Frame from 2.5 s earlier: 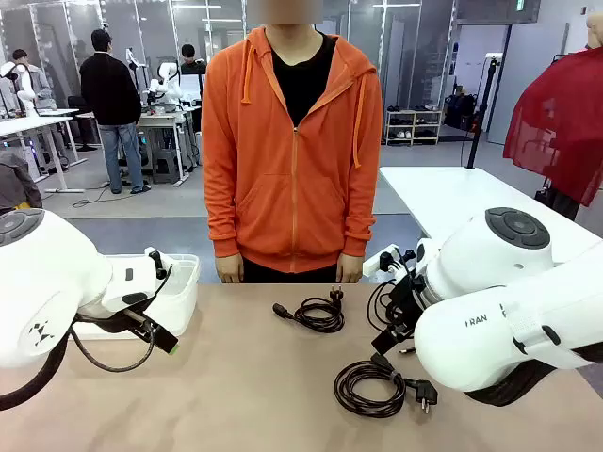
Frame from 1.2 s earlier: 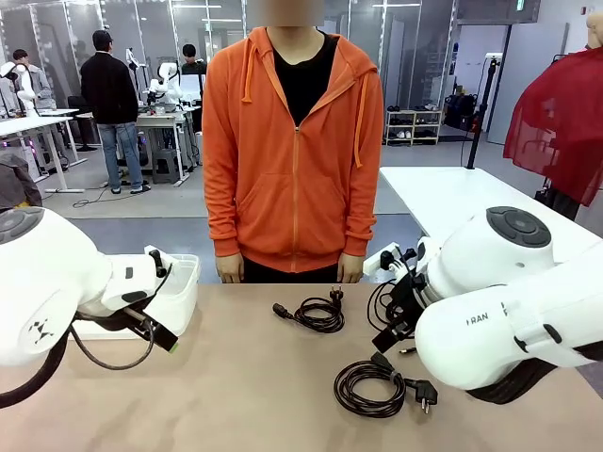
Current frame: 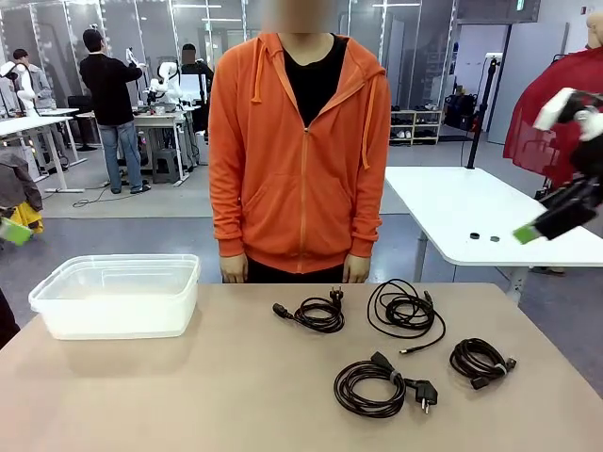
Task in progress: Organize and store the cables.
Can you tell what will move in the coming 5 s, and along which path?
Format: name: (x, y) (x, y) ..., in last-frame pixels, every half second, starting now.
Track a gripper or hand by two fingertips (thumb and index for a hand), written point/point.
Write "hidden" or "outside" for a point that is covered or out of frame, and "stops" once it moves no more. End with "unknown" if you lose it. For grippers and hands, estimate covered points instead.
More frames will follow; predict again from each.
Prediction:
thin black power cord: (313, 312) (313, 312) (313, 312) (313, 312) (308, 299) (297, 235) (281, 169) (298, 175) (311, 166) (307, 174) (322, 178)
hand on the left: (246, 279)/(240, 285) (277, 276)/(271, 286) (309, 274)/(301, 287) (353, 296)/(327, 314) (326, 285)/(321, 294) (294, 211)/(289, 231) (271, 155)/(275, 173) (297, 167)/(292, 183) (293, 167)/(307, 169) (306, 156)/(312, 172) (322, 153)/(325, 168)
hand on the right: (345, 280)/(351, 284) (356, 279)/(363, 283) (367, 278)/(374, 282) (375, 272)/(379, 278) (372, 266)/(373, 273) (335, 253)/(336, 266) (301, 166)/(294, 179) (315, 138)/(318, 143) (343, 124)/(341, 137) (310, 148)/(318, 155) (335, 159)/(330, 172)
robot's left gripper: (23, 239)/outside outside stops
robot's right gripper: (542, 210)/(517, 236) outside/(600, 229) outside outside outside outside outside outside outside outside/(601, 231) (531, 262)/(510, 291)

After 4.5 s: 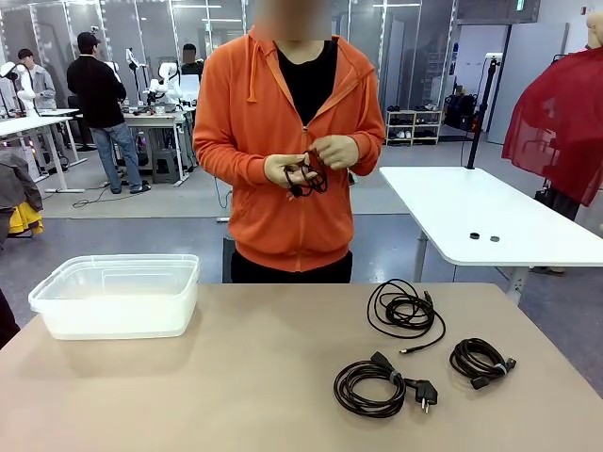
thin black power cord: (307, 174) (322, 178) (344, 178) (370, 160) (411, 144) (414, 142) (406, 155) (393, 165) (394, 155) (397, 153) (388, 158)
hand on the left: (306, 156)/(312, 172) (322, 153)/(325, 168) (345, 162)/(348, 170) (368, 151)/(371, 158) (395, 174)/(395, 180) (400, 158)/(400, 171) (415, 126)/(415, 143) (408, 131)/(410, 141) (397, 111)/(409, 123) (402, 117)/(410, 130) (410, 116)/(411, 131)
hand on the right: (310, 148)/(318, 155) (335, 159)/(330, 172) (354, 149)/(358, 159) (382, 128)/(392, 132) (429, 111)/(446, 109) (435, 102)/(452, 98) (417, 108)/(430, 110) (405, 110)/(414, 105) (402, 99)/(412, 88) (404, 102)/(414, 96) (396, 110)/(410, 112)
robot's right gripper: outside/(601, 231) (531, 262)/(510, 291) (480, 311)/(449, 331) (453, 337)/(414, 353) (432, 362)/(391, 377) (430, 383)/(390, 398) (417, 374)/(377, 388) (412, 376)/(377, 388) (396, 384)/(391, 386) stops

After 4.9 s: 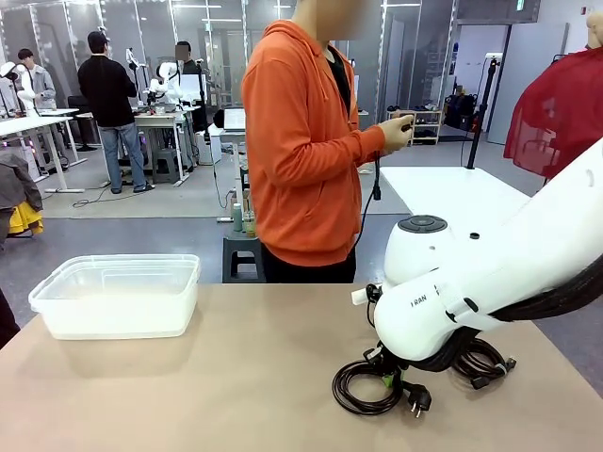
thin black power cord: (386, 160) (393, 152) (398, 147) (402, 145) (409, 142) (406, 148) (402, 153) (401, 156) (402, 157) (404, 158) (399, 168)
coiled black power cord with grey strap: (377, 385) (373, 356) (364, 342) (352, 336) (327, 337) (258, 346) (226, 356) (210, 365) (213, 368) stops
hand on the left: (413, 117)/(412, 131) (398, 115)/(406, 132) (400, 114)/(408, 131) (413, 114)/(417, 129) (407, 129)/(413, 137) (400, 130)/(408, 137) (401, 129)/(408, 136) (403, 129)/(409, 135) (403, 130)/(409, 136) (402, 131)/(410, 137) (400, 144)/(405, 152)
hand on the right: (398, 112)/(409, 116) (391, 104)/(412, 95) (386, 107)/(408, 94) (381, 118)/(399, 108) (400, 111)/(415, 100) (402, 117)/(416, 113) (403, 119)/(418, 120) (405, 118)/(421, 121) (402, 116)/(418, 115) (399, 113)/(415, 108) (399, 128)/(412, 127)
robot's right gripper: (396, 380)/(389, 383) (398, 354)/(390, 357) (374, 323)/(365, 324) (370, 323)/(362, 325) (362, 324)/(353, 326) (282, 332)/(273, 334) (237, 344)/(228, 344) (233, 353)/(224, 353) (246, 352)/(210, 352) (254, 345)/(209, 344) (308, 304)/(265, 312)

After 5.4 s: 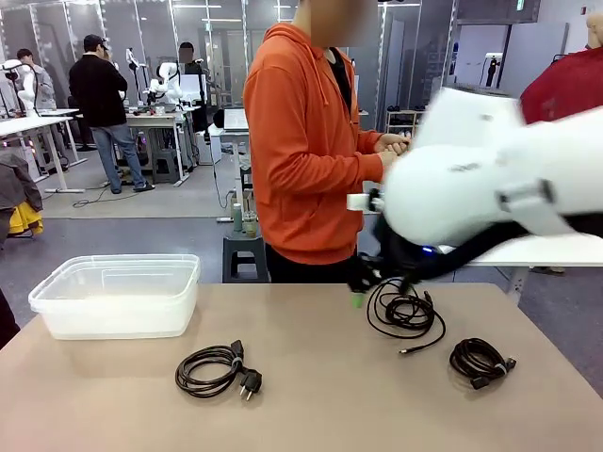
thin black power cord: (396, 176) (393, 184) (406, 176) (411, 170) (411, 173) (412, 168) (416, 153) (415, 149) (412, 152) (409, 155) (394, 163)
hand on the left: (398, 154)/(401, 164) (398, 153)/(400, 167) (409, 149)/(411, 158) (410, 141)/(410, 149) (417, 154)/(413, 159) (417, 162)/(411, 168) (406, 165)/(401, 175) (405, 162)/(403, 173) (412, 155)/(413, 167) (418, 149)/(423, 161) (415, 152)/(416, 161)
hand on the right: (399, 140)/(411, 141) (391, 145)/(399, 151) (390, 145)/(402, 149) (399, 141)/(416, 140) (403, 144)/(417, 147) (410, 141)/(422, 146) (421, 128)/(434, 133) (421, 126)/(433, 131) (413, 131)/(424, 135) (404, 137)/(415, 139) (394, 142)/(403, 148)
robot's left gripper: outside outside outside (21, 257)/outside (147, 293)/(110, 276) (217, 319)/(170, 307) (230, 318)/(182, 311) (238, 316)/(192, 315) (253, 308)/(207, 308) stops
robot's right gripper: (395, 294)/(352, 301) (468, 309)/(425, 319) (472, 298)/(431, 311) stops

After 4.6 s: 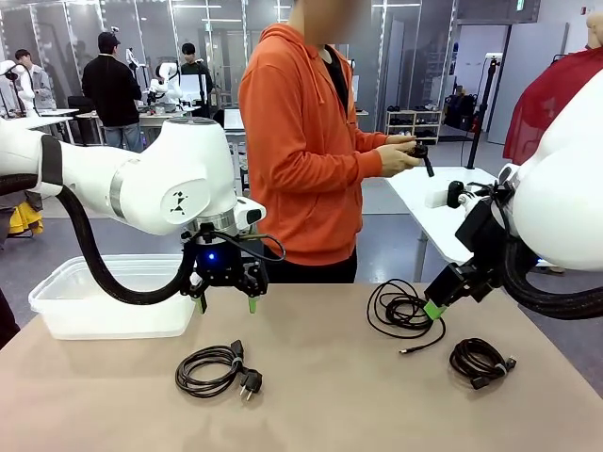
thin black power cord: (409, 155) (392, 165) (386, 177) (390, 177) (387, 178) (390, 168) (392, 174) (384, 181) (383, 169) stops
hand on the left: (416, 144)/(419, 161) (414, 154)/(415, 164) (412, 166)/(411, 180) (408, 176)/(415, 188) (396, 177)/(408, 196) (390, 176)/(401, 196) (397, 171)/(405, 193) (389, 180)/(397, 195) (393, 164)/(397, 174) (393, 166)/(395, 176) (391, 169)/(396, 180)
hand on the right: (405, 137)/(416, 138) (393, 144)/(403, 150) (390, 156)/(401, 162) (387, 161)/(399, 159) (376, 163)/(390, 156) (379, 148)/(399, 136) (386, 157)/(402, 153) (383, 169)/(395, 177) (388, 154)/(402, 161) (381, 157)/(396, 156) (378, 158)/(393, 152)
robot's left gripper: (253, 308)/(207, 308) (253, 308)/(207, 308) (255, 315)/(209, 318) (263, 336)/(218, 341) (266, 347)/(223, 350) (267, 358)/(223, 360) (263, 365)/(220, 366) (252, 370)/(228, 371) (250, 369)/(231, 369) (244, 368)/(236, 368) (244, 368)/(236, 368)

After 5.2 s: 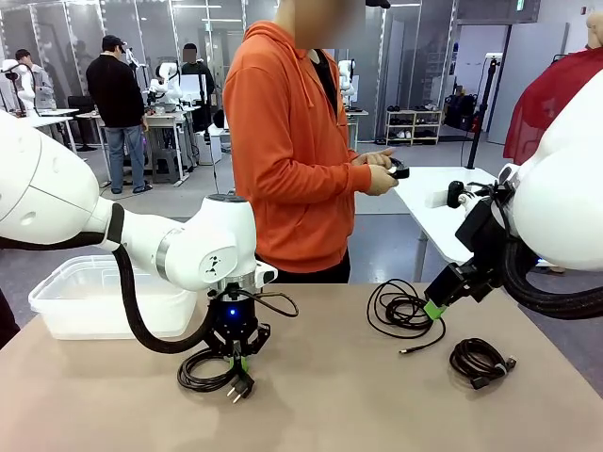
thin black power cord: (390, 171) (386, 150) (384, 165) (381, 173) (405, 177) (421, 179) (432, 180) (432, 182) (429, 187) (432, 191) hidden
coiled black power cord with grey strap: (215, 370) (210, 337) (176, 278) (120, 257) (84, 261) (74, 271) (82, 283) (90, 294) (112, 307) stops
hand on the left: (390, 170)/(398, 183) (385, 145)/(389, 161) (386, 163)/(390, 179) (391, 170)/(394, 181) (423, 170)/(425, 178) (443, 173)/(445, 180) (454, 176)/(457, 185) (456, 178)/(459, 187) (453, 180)/(457, 189) (467, 204)/(471, 213) (474, 226)/(478, 234)
hand on the right: (379, 158)/(394, 151) (386, 135)/(405, 137) (379, 146)/(390, 151) (377, 158)/(388, 160) (411, 166)/(421, 170) outside outside outside outside outside outside
robot's left gripper: (244, 368)/(236, 368) (240, 331)/(232, 331) (208, 270)/(200, 270) (146, 248)/(139, 248) (103, 249)/(96, 249) (101, 257)/(94, 257) (109, 277)/(101, 277) (112, 288)/(102, 288) (119, 286)/(95, 285) (126, 282)/(89, 281) (127, 281)/(88, 281)

